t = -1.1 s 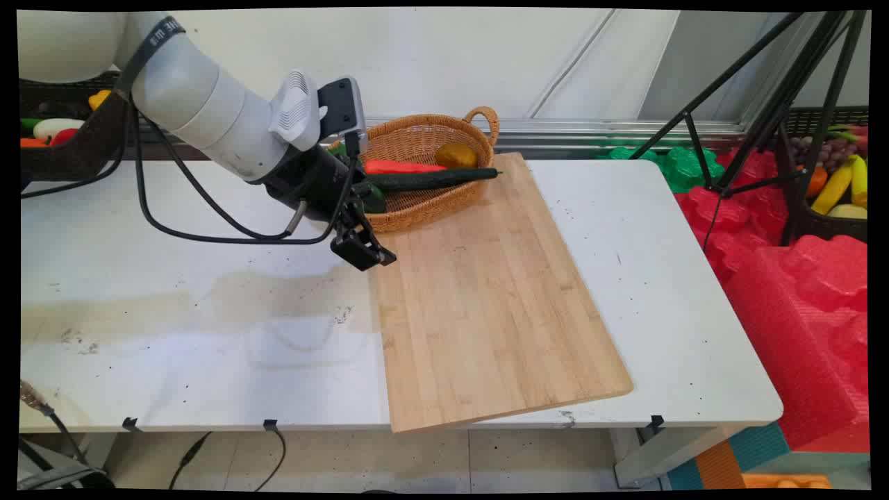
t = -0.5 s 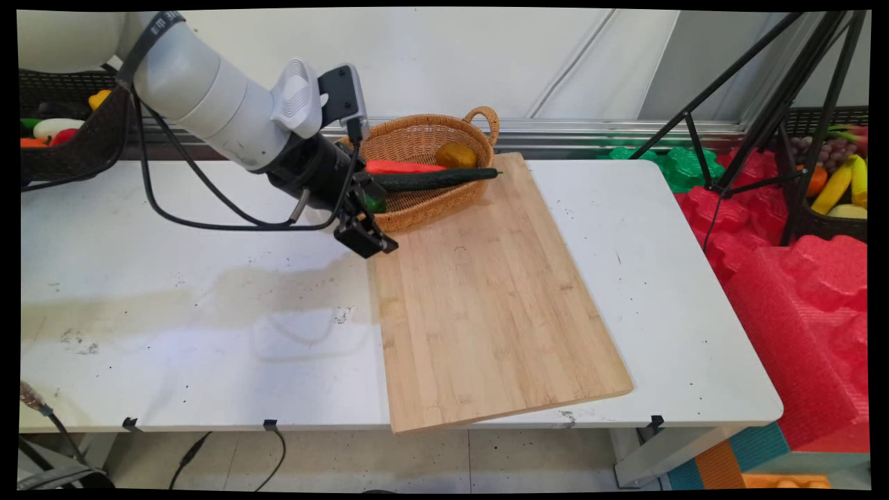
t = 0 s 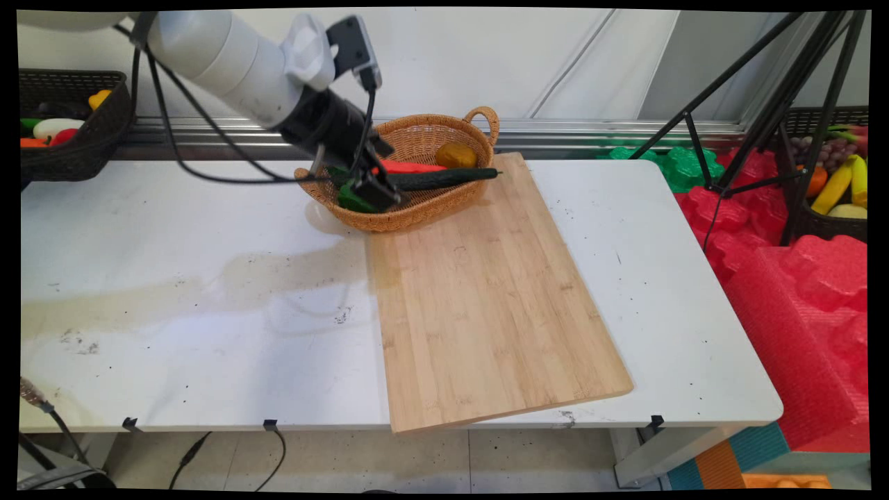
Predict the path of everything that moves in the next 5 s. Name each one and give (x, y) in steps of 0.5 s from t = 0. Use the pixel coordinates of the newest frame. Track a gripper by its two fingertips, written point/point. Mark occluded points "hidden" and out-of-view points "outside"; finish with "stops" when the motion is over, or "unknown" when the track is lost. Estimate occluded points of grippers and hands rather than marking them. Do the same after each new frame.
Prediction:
dark green cucumber: (425, 179) (425, 179) (425, 179) (425, 179) (425, 179) (424, 174) (421, 165) (419, 156) (438, 149) (464, 154) (496, 199)
black robot gripper: (394, 208)/(404, 200) (403, 170)/(411, 162) (407, 168)/(417, 158) (410, 181)/(416, 167) (412, 191)/(413, 174) (412, 188)/(412, 171) (412, 178)/(412, 162) (411, 167)/(411, 153) (425, 163)/(424, 148) (444, 172)/(442, 154) (469, 220)/(469, 199)

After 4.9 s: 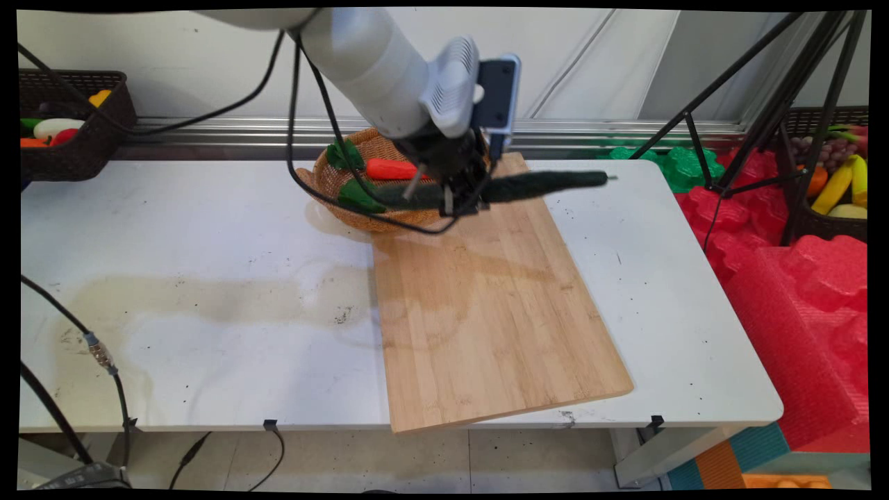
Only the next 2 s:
dark green cucumber: (490, 190) (509, 221) (515, 243) (514, 258) (513, 267)
black robot gripper: (464, 211)/(463, 190) (483, 243)/(486, 221) (497, 264)/(501, 243) (500, 274)/(506, 253) (501, 281)/(508, 260)

